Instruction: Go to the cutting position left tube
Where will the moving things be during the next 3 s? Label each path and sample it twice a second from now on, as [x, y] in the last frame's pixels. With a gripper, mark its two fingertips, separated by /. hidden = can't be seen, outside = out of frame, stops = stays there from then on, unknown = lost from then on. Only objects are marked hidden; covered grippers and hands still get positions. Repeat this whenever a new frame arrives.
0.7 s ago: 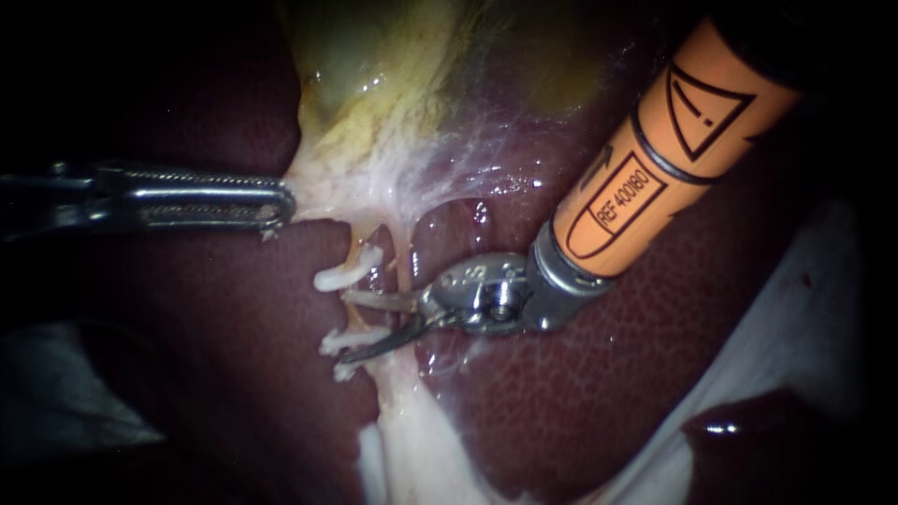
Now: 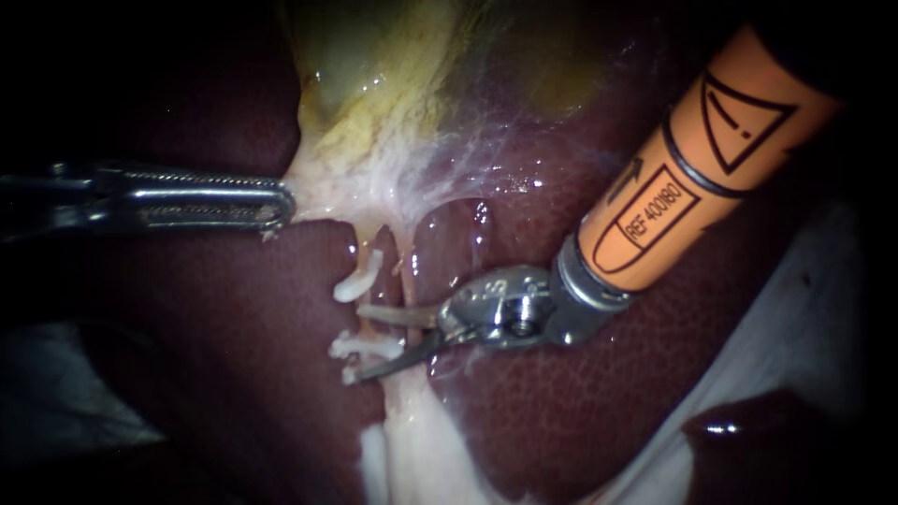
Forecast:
right gripper: [359, 310]/[352, 382] [383, 299]/[383, 368] [387, 287]/[390, 350] [371, 289]/[375, 352] [336, 291]/[340, 355] [296, 293]/[303, 358] [281, 304]/[283, 370]

